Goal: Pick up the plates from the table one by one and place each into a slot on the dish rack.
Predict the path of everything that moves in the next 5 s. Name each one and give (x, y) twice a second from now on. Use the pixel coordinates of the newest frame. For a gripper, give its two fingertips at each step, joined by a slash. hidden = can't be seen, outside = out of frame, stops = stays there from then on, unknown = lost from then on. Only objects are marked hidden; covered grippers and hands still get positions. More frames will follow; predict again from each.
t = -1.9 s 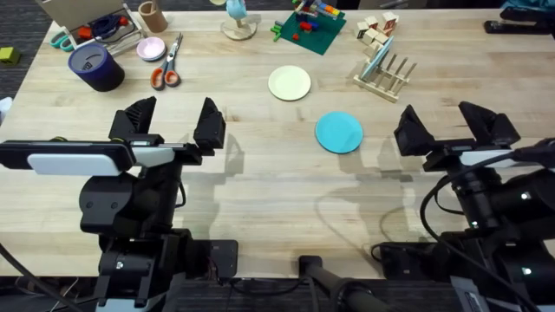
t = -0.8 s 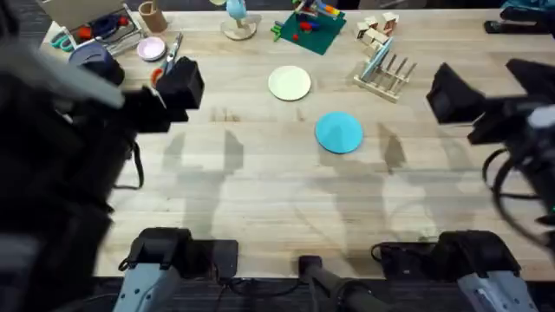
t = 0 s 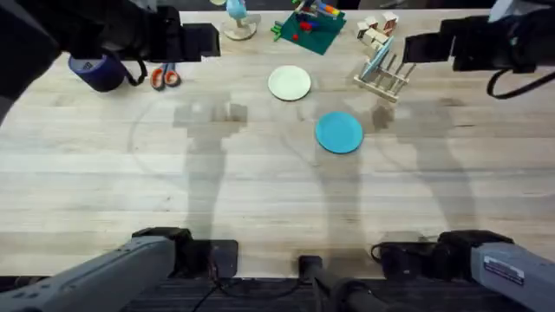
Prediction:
robot's left gripper: (154, 50)/(203, 48) (200, 37)/(200, 37) (248, 41)/(248, 41) (272, 58)/(272, 58) (279, 71)/(279, 71) (279, 78)/(279, 78) stops
robot's right gripper: (413, 53)/(463, 51) (410, 55)/(460, 53) (410, 55)/(460, 53) (410, 55)/(460, 53) (410, 55)/(460, 53) (410, 55)/(460, 53) (410, 55)/(460, 53) (398, 45)/(443, 48) (339, 58)/(375, 63) (304, 70)/(336, 80) (293, 67)/(321, 84)

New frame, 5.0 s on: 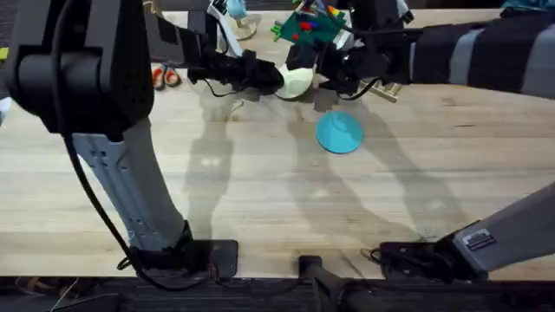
cream plate: (292, 79) (292, 79) (291, 78) (291, 76) (294, 73) (316, 71) (361, 74) (405, 77) (428, 45) (408, 37) (431, 35)
robot's left gripper: (282, 79)/(282, 79) (282, 79)/(282, 79) (282, 79)/(282, 79) (280, 79)/(280, 79) (280, 81)/(280, 81) (266, 54)/(266, 54) (241, 50)/(241, 50) (208, 42)/(251, 55) stops
robot's right gripper: (293, 67)/(321, 84) (286, 67)/(311, 85) (294, 72)/(303, 78) (300, 74)/(300, 74) (302, 71)/(302, 71) (325, 67)/(325, 67) (375, 79)/(375, 79) (421, 71)/(422, 71) (449, 30)/(449, 30) (430, 22)/(430, 22) (449, 22)/(449, 22)

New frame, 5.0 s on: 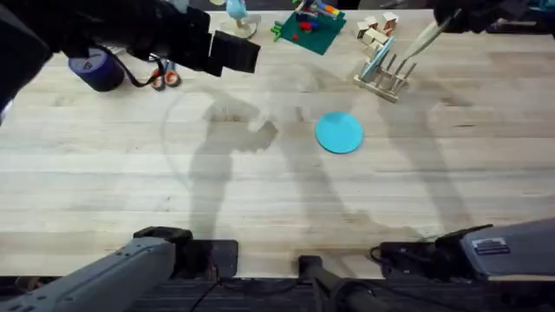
cream plate: (431, 35) (420, 44) (408, 46) (398, 49) (394, 52) (392, 53) (388, 60) stops
robot's right gripper: (449, 22)/(449, 22) (437, 34)/(437, 34) (421, 36)/(421, 36) (412, 37)/(412, 37) (405, 44)/(405, 44) (405, 44)/(405, 44) (400, 51)/(400, 51) (398, 51)/(401, 52) (397, 51)/(402, 53) (419, 24)/(430, 30) (447, 20)/(509, 45)

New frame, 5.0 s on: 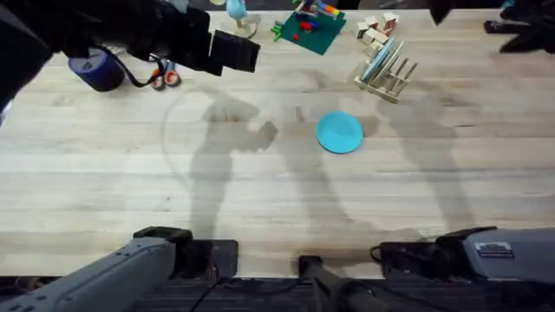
robot's left gripper: (205, 42)/(249, 55) (205, 44)/(249, 56) (232, 57)/(232, 57) (268, 72)/(268, 72) (307, 100)/(307, 100) (328, 116)/(328, 116) (329, 123)/(329, 123) (330, 125)/(330, 125) stops
robot's right gripper: (447, 20)/(509, 45) (441, 55)/(501, 77) (405, 110)/(455, 112) stops

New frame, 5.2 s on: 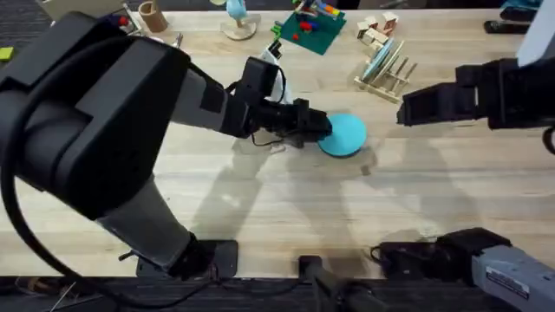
turquoise plate: (342, 134) (342, 134) (342, 134) (341, 134) (339, 132) (353, 124) (377, 112) (401, 100) (439, 77) (466, 54) (462, 44)
robot's left gripper: (329, 128)/(329, 128) (329, 128)/(329, 128) (329, 128)/(329, 128) (329, 128)/(329, 128) (328, 128)/(328, 128) (326, 128)/(326, 128) (298, 108)/(298, 108) (257, 91)/(257, 91) (249, 65)/(249, 65) (233, 50)/(275, 77) (233, 45)/(277, 74)
robot's right gripper: (404, 118)/(454, 116) (374, 131)/(411, 138) (357, 132)/(385, 144) (340, 127)/(359, 140) (347, 135)/(347, 135) (346, 137)/(346, 137) (366, 130)/(366, 130) (405, 108)/(405, 108) (453, 80)/(453, 80) (490, 53)/(490, 53) (481, 41)/(481, 41)

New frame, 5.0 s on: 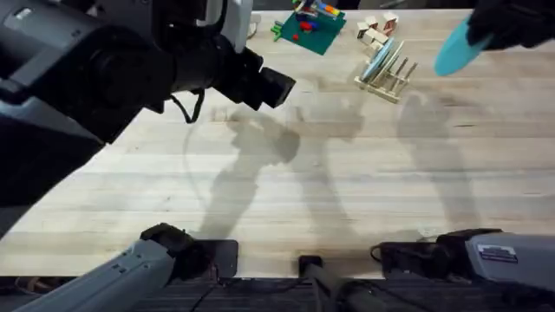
turquoise plate: (462, 44) (426, 37) (417, 40) (428, 43) (427, 49) (409, 56) (410, 58) (401, 65) (399, 66) stops
robot's right gripper: (481, 41)/(481, 41) (439, 33)/(439, 33) (430, 34)/(430, 34) (439, 37)/(439, 37) (438, 43)/(438, 43) (418, 52)/(418, 52) (417, 55)/(417, 55) (408, 61)/(408, 61) (405, 62)/(409, 63) (404, 62)/(410, 65) (411, 40)/(437, 53)

